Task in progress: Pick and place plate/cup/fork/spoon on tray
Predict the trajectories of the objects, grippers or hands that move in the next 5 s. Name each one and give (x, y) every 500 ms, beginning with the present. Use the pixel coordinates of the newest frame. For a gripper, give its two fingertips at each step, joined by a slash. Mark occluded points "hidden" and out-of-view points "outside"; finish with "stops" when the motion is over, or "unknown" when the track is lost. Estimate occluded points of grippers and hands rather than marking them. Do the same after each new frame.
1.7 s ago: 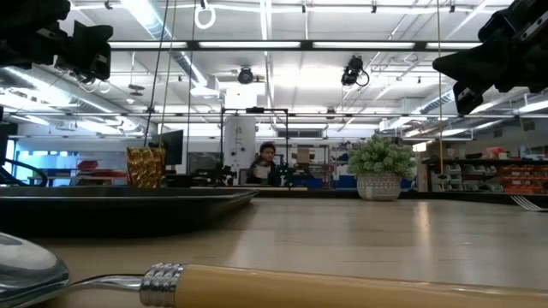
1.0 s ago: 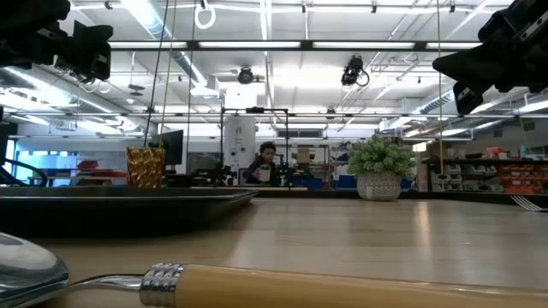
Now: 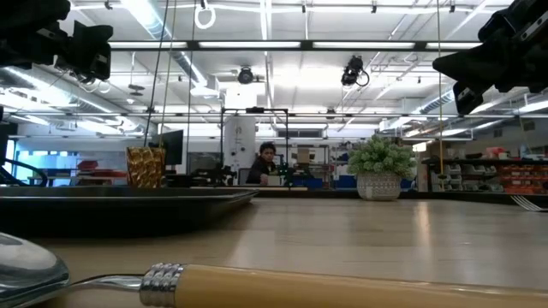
black tray: (111, 210) (111, 210) (111, 210) (111, 210) (111, 210) (111, 210) (111, 210) (111, 210) (111, 210) (119, 213) (140, 221)
robot's left gripper: (108, 29)/(66, 5) (108, 29)/(66, 5) (109, 19)/outside (109, 9)/outside outside (189, 92)/(191, 78) (230, 137)/(243, 131) (228, 161)/(244, 160) (221, 187)/(227, 188) (250, 200)/(250, 200) (344, 184)/(344, 184)

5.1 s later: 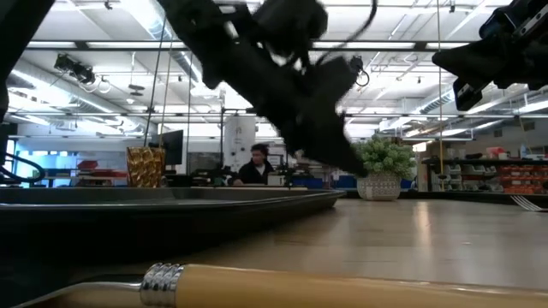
black tray: (144, 222) (144, 222) (151, 222) (173, 224) (200, 233) (205, 234) (205, 234) (234, 239) (263, 244) (271, 245) (263, 240)
spoon with wooden handle: (244, 286) (244, 286) (244, 286) (235, 287) (214, 291) (210, 292) (210, 292) hidden hidden hidden hidden
robot's left gripper: (366, 173)/(366, 173) (314, 151)/(314, 151) (313, 187)/(314, 187) (396, 202)/(397, 201) (381, 174)/(382, 174) (194, 165)/(194, 165) outside (149, 222)/(149, 222) (276, 194)/(277, 195) (205, 188)/(206, 188) (102, 209)/(102, 210)

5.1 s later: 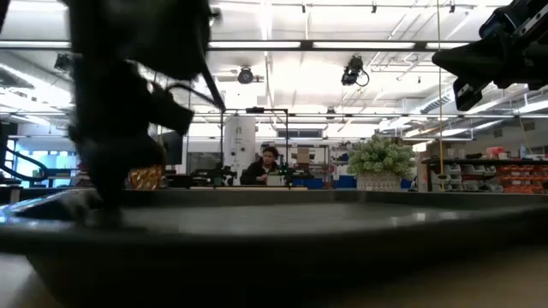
black tray: (261, 240) (301, 208) (300, 204) (303, 204) stops
robot's left gripper: (111, 213)/(111, 213) (184, 198)/(185, 198) (210, 199)/(210, 199) (305, 162)/(305, 162) (299, 208)/(299, 208) (289, 214)/(289, 214) (321, 169)/(322, 169) (363, 82)/(364, 82) (356, 84)/(357, 84) (354, 84)/(354, 84) (352, 82)/(352, 82)
robot's right gripper: (434, 57)/(433, 57) (434, 56)/(433, 57) (434, 57)/(433, 57) (434, 57)/(433, 57) (434, 56)/(433, 57) (434, 57)/(433, 58) (434, 56)/(433, 57) (434, 56)/(433, 57) (434, 56)/(433, 56) (433, 56)/(433, 57) (440, 15)/(439, 16)

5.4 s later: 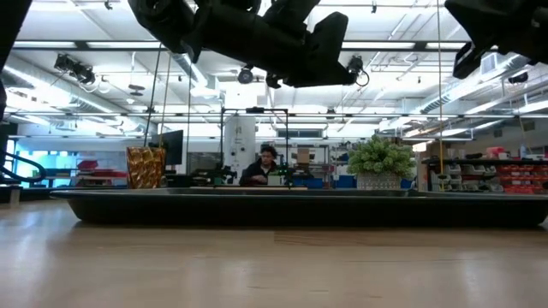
robot's left gripper: (351, 78)/(351, 78) (362, 64)/(362, 64) (360, 75)/(361, 75) (360, 76)/(361, 75) (357, 87)/(372, 80) (346, 102)/(364, 94) stops
robot's right gripper: outside (417, 49)/(417, 49) (383, 40)/(383, 40) (394, 32)/(394, 32) (474, 49)/(471, 56) outside outside outside outside outside outside

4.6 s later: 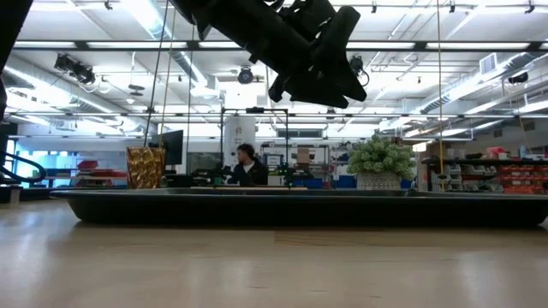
robot's left gripper: (347, 103)/(364, 96) (348, 104)/(364, 97) (357, 87)/(374, 76) (364, 69)/(381, 53) (362, 53)/(379, 35) (378, 49)/(391, 29) (368, 46)/(381, 26) (348, 52)/(363, 37) (320, 86)/(332, 80) (309, 80)/(320, 74) (307, 75)/(318, 70)

